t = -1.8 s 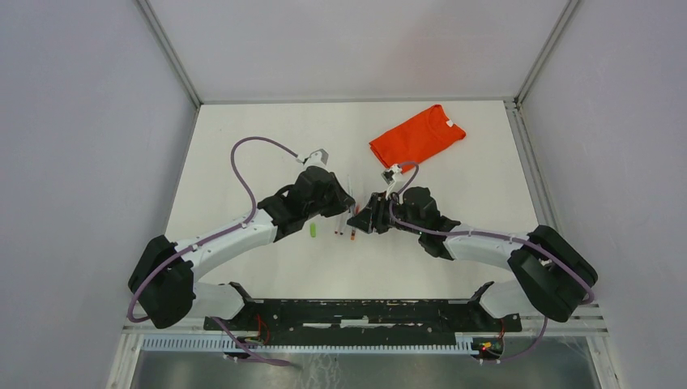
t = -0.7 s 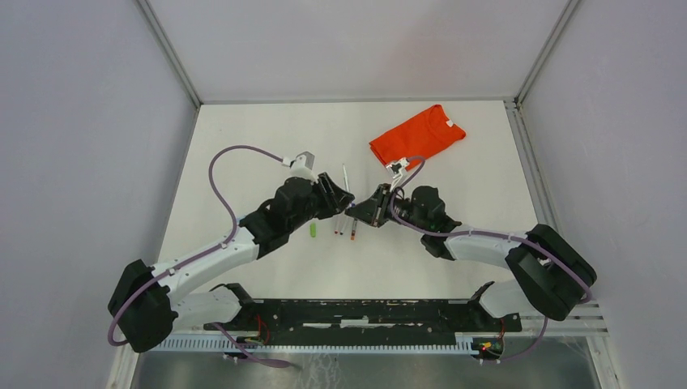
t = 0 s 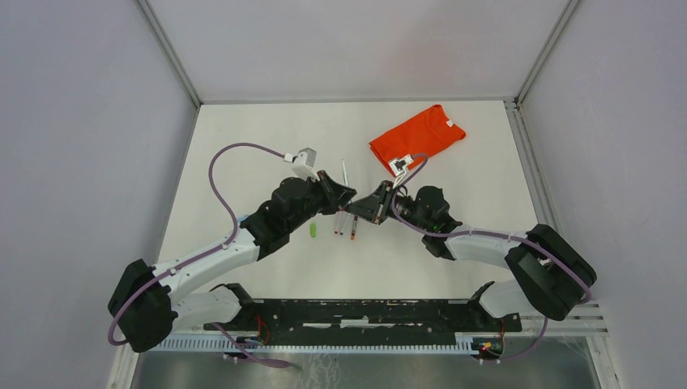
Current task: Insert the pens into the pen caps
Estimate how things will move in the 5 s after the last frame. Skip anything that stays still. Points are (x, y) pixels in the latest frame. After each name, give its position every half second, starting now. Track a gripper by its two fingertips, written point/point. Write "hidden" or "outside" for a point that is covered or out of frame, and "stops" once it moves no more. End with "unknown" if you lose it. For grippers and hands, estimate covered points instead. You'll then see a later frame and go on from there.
white pen: (347, 181) (331, 178) (281, 167) (259, 164) (258, 166) (258, 167) (258, 167) (261, 168) (263, 169) (267, 169) (271, 171)
green pen cap: (312, 230) (312, 230) (312, 230) hidden hidden hidden hidden hidden hidden hidden (394, 236)
robot's left gripper: (353, 190)/(354, 190) (334, 185)/(336, 185) (290, 172)/(291, 172) (268, 173)/(270, 172) (266, 173)/(267, 173) (266, 173)/(267, 173) (266, 173)/(268, 173) (268, 174)/(270, 174) (269, 175)/(271, 174) (273, 176)/(275, 175) (276, 177)/(278, 176)
robot's right gripper: (345, 207)/(345, 207) (349, 205)/(355, 201) (325, 209)/(334, 205) (307, 219)/(316, 215) (309, 228)/(316, 224) (312, 229)/(315, 227) (339, 253)/(340, 251) (362, 268)/(362, 263) (362, 268)/(363, 263) (368, 256)/(369, 254) (391, 236)/(393, 234)

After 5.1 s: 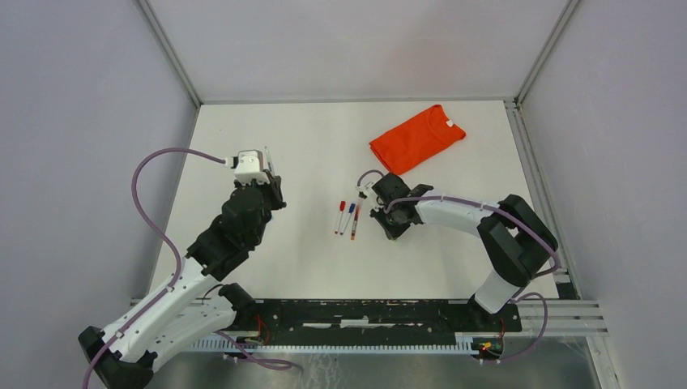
white pen: (272, 171) (275, 172) (301, 171) (349, 152) (376, 166) (381, 170) (383, 172) stops
green pen cap: (394, 236) (395, 234) (408, 228) (413, 182) (419, 150) (416, 146) (411, 145) (406, 144) (404, 145) (401, 147) (393, 154)
robot's left gripper: (276, 177)/(278, 176) (277, 177)/(279, 177) (303, 179)/(305, 179) (352, 163)/(354, 163) (380, 171)/(381, 172) (389, 184)/(390, 186) stops
robot's right gripper: (391, 235)/(392, 233) (392, 230)/(394, 229) (404, 227)/(405, 226) (411, 185)/(412, 184) (419, 148)/(421, 148) (417, 138)/(418, 137) (411, 139)/(412, 138) (406, 142)/(407, 141) (403, 143)/(403, 142) (400, 145)/(401, 144) (392, 154)/(392, 153)

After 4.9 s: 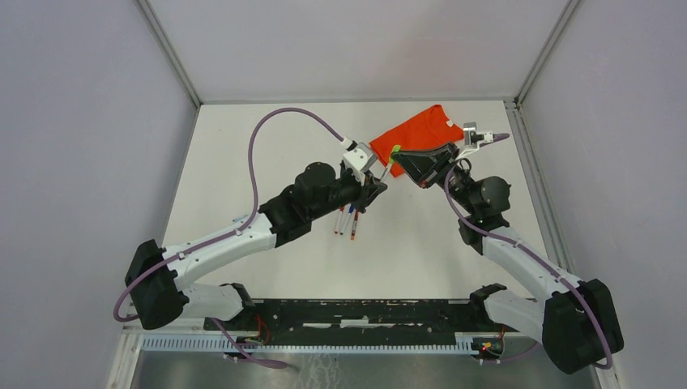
white pen: (383, 176) (376, 177) (375, 177) (377, 176) (378, 176) (380, 179) (381, 180) (378, 184) (372, 192) (365, 199) (363, 195)
green pen cap: (394, 154) (385, 157) (383, 158) (384, 158) (386, 160) (388, 164) (388, 165) (385, 170) (380, 178) (375, 186) (372, 180)
robot's left gripper: (385, 183)/(386, 185) (375, 183)/(376, 184) (373, 176)/(374, 177) (375, 177)/(376, 178) (382, 185)/(383, 186) (384, 186)/(385, 187) (383, 187)/(385, 189) (382, 188)/(384, 189) (375, 194)/(376, 195) (366, 203)/(367, 204) (366, 200)/(367, 201)
robot's right gripper: (393, 153)/(393, 152) (380, 158)/(381, 158) (380, 173)/(387, 165) (394, 144)/(406, 137) (384, 144)/(393, 137) (382, 146)/(385, 144) (381, 148)/(383, 147) (382, 154)/(383, 152) (379, 165)/(381, 163) (370, 177)/(372, 176) (368, 170)/(370, 169)

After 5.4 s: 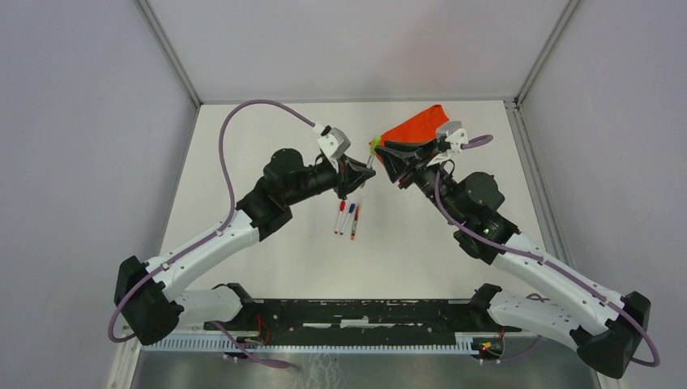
white pen: (368, 165) (348, 178) (329, 194) (326, 214) (329, 216) stops
green pen cap: (375, 145) (353, 158) (332, 176) hidden hidden (338, 202) stops
robot's left gripper: (374, 169)/(375, 170) (359, 162)/(360, 163) (330, 202)/(331, 202) (326, 220)/(327, 220) (328, 223)/(329, 223) (328, 222)/(331, 223) (317, 206)/(325, 207) (268, 201)/(285, 192) (252, 222)/(269, 201) (251, 229)/(262, 207) (251, 234)/(261, 213)
robot's right gripper: (377, 145)/(384, 141) (389, 151)/(407, 141) (381, 196)/(404, 187) (382, 207)/(408, 197) (386, 214)/(410, 201) (386, 216)/(410, 203) (388, 214)/(413, 202) (391, 212)/(415, 201) (393, 211)/(419, 200) stops

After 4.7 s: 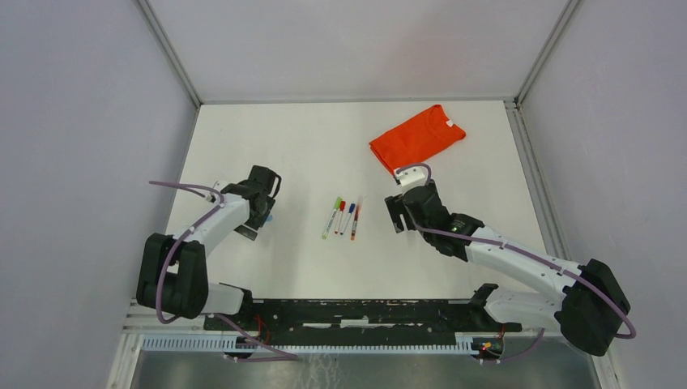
light blue highlighter pen: (254, 219) (254, 219) (254, 219) (258, 215) (270, 208) (277, 208) (283, 208) (290, 206) (308, 191) (341, 171) (351, 169)
robot's left gripper: (251, 232)/(262, 211) (252, 233)/(262, 213) (255, 225)/(262, 210) (260, 218)/(264, 212) (273, 212)/(278, 208) (286, 217)/(293, 215) (284, 210)/(296, 207) (285, 208)/(291, 206) (306, 185)/(313, 184) (340, 168)/(346, 168) (354, 168)/(359, 168)
robot's right gripper: (397, 213)/(422, 202) (398, 213)/(423, 202) (398, 213)/(423, 202) (395, 217)/(420, 206) (394, 220)/(419, 207) (393, 221)/(417, 209) (394, 221)/(418, 208) (395, 218)/(419, 206) (381, 208)/(405, 195) (357, 200)/(376, 187) (348, 194)/(363, 187)

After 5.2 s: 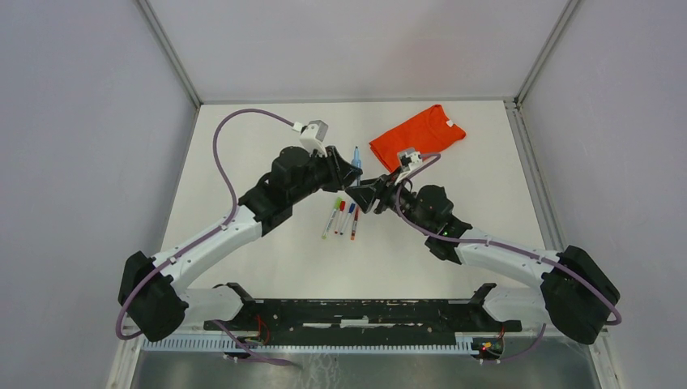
light blue highlighter pen: (356, 168) (359, 166) (362, 164) (359, 167) (354, 173) (350, 178) (349, 181) (346, 189) stops
robot's left gripper: (356, 170)/(361, 171) (355, 169)/(360, 170) (347, 165)/(358, 165) (345, 165)/(353, 165) (340, 163)/(349, 163) (342, 161)/(351, 161) (345, 162)/(354, 162) (348, 161)/(358, 161) (351, 161)/(362, 161) (353, 162)/(363, 162) (342, 159)/(352, 158)
robot's right gripper: (347, 188)/(359, 182) (353, 184)/(354, 183) (360, 181)/(360, 181) (358, 184)/(358, 184) (355, 190)/(355, 190) (352, 195)/(352, 195) (352, 196)/(352, 196) (350, 203)/(350, 202) stops

